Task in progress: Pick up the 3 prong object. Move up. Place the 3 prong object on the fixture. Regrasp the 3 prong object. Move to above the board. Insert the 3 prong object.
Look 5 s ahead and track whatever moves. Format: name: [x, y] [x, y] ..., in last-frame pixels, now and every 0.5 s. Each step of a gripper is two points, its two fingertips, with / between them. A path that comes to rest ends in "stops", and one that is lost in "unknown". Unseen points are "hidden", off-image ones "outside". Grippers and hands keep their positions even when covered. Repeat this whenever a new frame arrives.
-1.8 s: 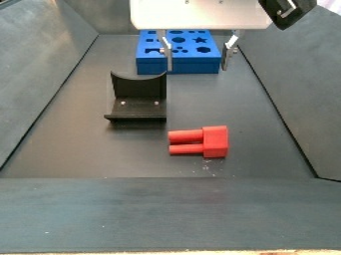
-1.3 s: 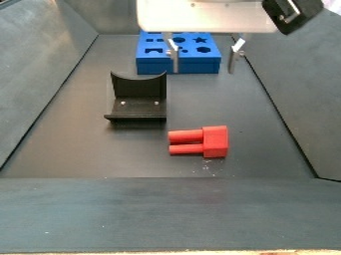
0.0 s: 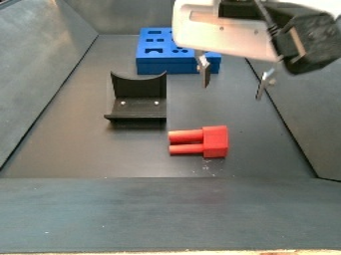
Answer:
red three-prong object: [200, 142] [200, 142] [200, 142] [200, 142] [200, 142] [200, 142] [199, 143] [199, 143] [199, 131] [201, 115] [197, 97]
gripper: [208, 87]/[254, 98] [210, 101]/[250, 119] [213, 112]/[244, 136] [216, 124]/[237, 152] [210, 134]/[221, 164] [215, 141]/[219, 154] [214, 141]/[219, 154] [214, 141]/[219, 155] [215, 130]/[221, 144] [219, 113]/[225, 127] [222, 92]/[230, 105]

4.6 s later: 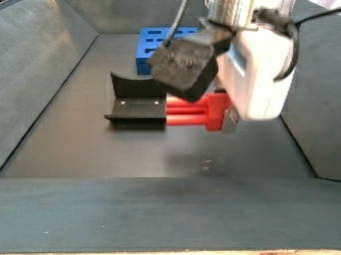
red three-prong object: [201, 111] [196, 94] [191, 76] [186, 59] [173, 69] [173, 70] [152, 39] [139, 30] [137, 32] [139, 64] [139, 82]
gripper: [219, 110]/[225, 124] [224, 86]/[231, 99] [231, 60]/[240, 71] [195, 64]/[206, 73] [177, 72]/[192, 79] [175, 72]/[193, 77] [144, 31]/[164, 36] [128, 23]/[149, 26] [126, 23]/[147, 23] [129, 55]/[148, 54] [129, 75]/[146, 75]

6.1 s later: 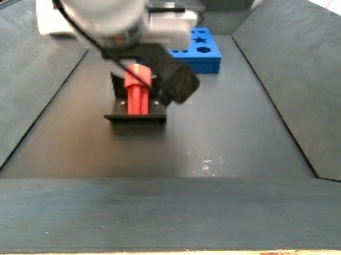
gripper: [112, 51]/[154, 52] [108, 20]/[153, 20] [111, 6]/[155, 4] [111, 10]/[155, 6] [111, 12]/[156, 7] [111, 10]/[158, 7] [111, 8]/[159, 6] [110, 7]/[159, 3] [117, 34]/[162, 30] [121, 63]/[162, 59] [122, 84]/[161, 81]

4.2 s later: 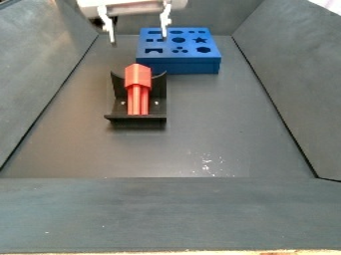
red three-prong object: [138, 89] [138, 89] [138, 89] [138, 86] [138, 72] [137, 40] [146, 10] hidden hidden hidden hidden
gripper: [119, 47]/[162, 43] [121, 73]/[161, 70] [121, 87]/[159, 84] [131, 85]/[149, 83] [130, 68]/[150, 67] [127, 34]/[151, 34] outside outside outside outside outside

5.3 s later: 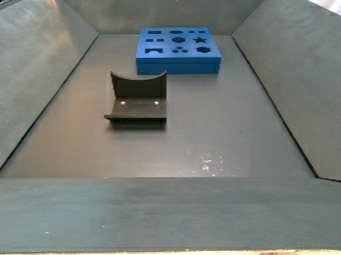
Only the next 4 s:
red three-prong object: hidden hidden hidden [185, 15] [183, 20] [181, 25] [181, 29] [182, 34] [183, 37]
gripper: outside outside outside [180, 11]/[191, 14] [182, 15]/[190, 19] [179, 19]/[185, 23] [179, 22]/[186, 27] [178, 22]/[185, 27] [181, 33]/[188, 38]

